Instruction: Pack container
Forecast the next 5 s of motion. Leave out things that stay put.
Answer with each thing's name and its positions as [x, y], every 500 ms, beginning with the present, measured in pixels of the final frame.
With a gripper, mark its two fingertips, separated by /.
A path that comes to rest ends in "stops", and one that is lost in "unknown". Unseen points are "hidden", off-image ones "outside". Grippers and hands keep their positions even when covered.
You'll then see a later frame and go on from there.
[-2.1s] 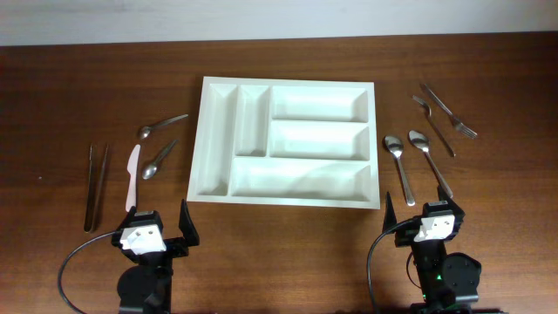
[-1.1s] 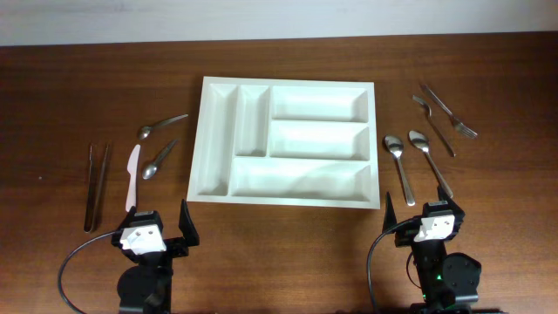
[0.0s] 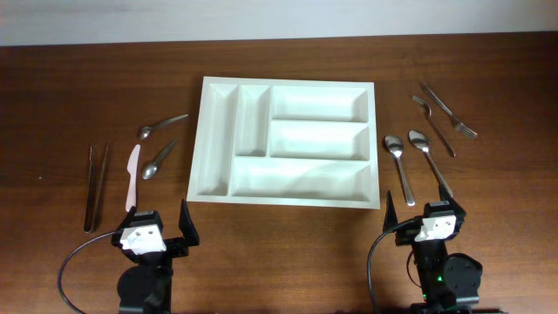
large metal spoon: [400, 167] [400, 167] [400, 167] [400, 167] [400, 167] [396, 162] [381, 140] [365, 119] [331, 127] [314, 140] [310, 145]
robot's right gripper: [390, 192]/[438, 186] [412, 158]/[466, 154] [408, 131]/[449, 132] [406, 149]/[430, 146] [383, 164]/[401, 157] [385, 164]/[403, 158] [398, 156]/[398, 155] [391, 90]/[392, 89] [315, 127]/[315, 127] [310, 146]/[310, 144] [329, 131]/[340, 110]

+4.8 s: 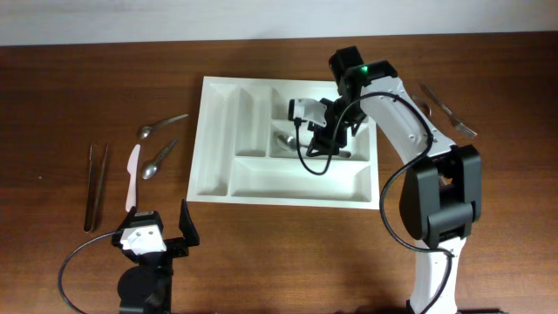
white cutlery tray: [286, 142] [286, 142] [286, 142] [286, 142] [286, 142] [286, 142] [286, 142] [286, 142] [286, 142] [282, 142] [272, 141]
large metal spoon: [310, 145] [310, 145] [310, 145] [310, 145] [310, 145] [310, 145] [310, 145] [310, 145] [310, 145] [307, 145] [298, 144]
large metal spoon: [430, 161] [430, 161] [430, 161] [430, 161] [429, 163] [420, 143] [396, 136] [380, 155] stops
robot's right gripper: [309, 153]/[311, 130] [423, 111]/[444, 102] [426, 150]/[443, 145] [421, 166]/[436, 162] [424, 164]/[432, 162] [426, 155]/[427, 155] [363, 95]/[363, 95] [381, 107]/[400, 94] [398, 135]/[418, 129] [380, 158]/[395, 154] [361, 155]/[378, 149]

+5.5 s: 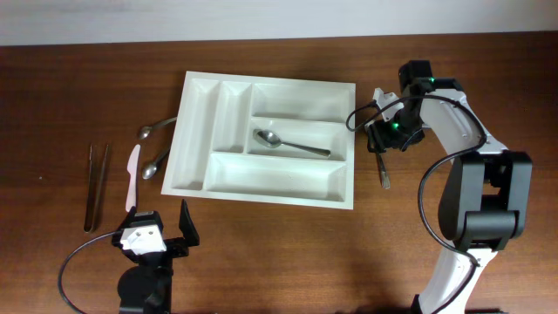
large metal spoon: [379, 154] [380, 154] [383, 152] [388, 123] [342, 138] [296, 153] stops
metal fork: hidden hidden hidden [434, 125] hidden hidden hidden [434, 125] [434, 125] [434, 126] [393, 83]
robot's right gripper: [370, 149]/[391, 143] [372, 143]/[393, 136] [379, 147]/[383, 146] [389, 109]/[389, 109] [314, 118]/[314, 118] [321, 127]/[331, 110] [425, 107]/[449, 97] [435, 129]/[456, 124] [423, 127]/[442, 122] [431, 125]/[432, 125] [399, 79]/[399, 79]

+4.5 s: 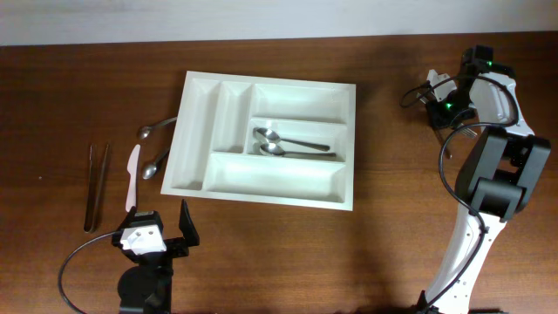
metal fork: [434, 126] [390, 80] [315, 88] [303, 107] stops
metal fork: [450, 113] hidden [450, 113] [450, 113] [450, 113] [450, 113] [448, 113] [436, 95] [334, 70] [307, 105] [303, 115]
robot's right gripper: [431, 125]/[431, 124] [391, 74]/[391, 74] [302, 91]/[302, 91] [302, 104]/[309, 76] [413, 77]/[441, 60] [446, 102]/[470, 94] [442, 118]/[450, 115] [433, 105]/[433, 105] [333, 68]/[333, 68] [309, 111]/[309, 111] [300, 111]/[316, 83]

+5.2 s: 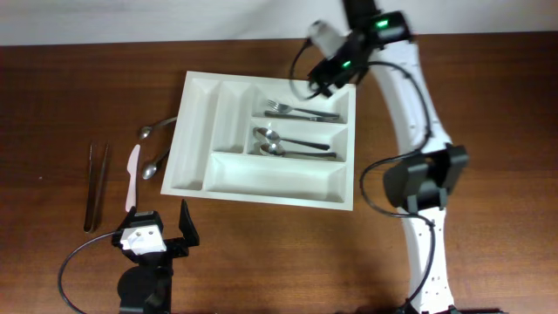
robot's left gripper: [136, 208]/[183, 201] [136, 208]/[183, 201] [126, 212]/[177, 206] [118, 142]/[173, 138] [115, 134]/[165, 131] [118, 138]/[160, 136] [134, 132]/[174, 132] [155, 129]/[192, 130] [160, 121]/[198, 122] [109, 121]/[149, 113] [118, 139]/[157, 131]
robot's right gripper: [314, 85]/[340, 61] [440, 75]/[482, 75] [450, 74]/[493, 79] stops

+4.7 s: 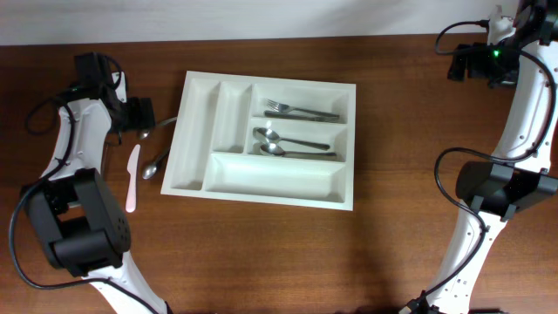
white cutlery tray: [263, 140] [277, 140] [289, 140] stops
large metal spoon: [290, 140] [303, 139] [313, 139] stops
large metal spoon: [296, 153] [309, 152] [319, 151] stops
metal fork: [303, 110] [314, 109] [323, 108] stops
metal fork: [302, 117] [313, 116] [323, 116] stops
small metal teaspoon: [159, 160] [159, 160] [159, 160] [159, 160] [159, 160] [159, 160] [159, 160] [181, 145] [209, 125] [235, 112] [251, 116]
robot's left gripper: [110, 127]/[150, 119] [136, 139]/[174, 135] [154, 136]/[192, 137] [152, 140]/[186, 156] [146, 142]/[177, 156] [161, 151]/[173, 156] [166, 152]/[167, 153] [162, 153]/[164, 154] [183, 104]/[186, 105] [250, 102]/[253, 102] [243, 95]/[266, 98]

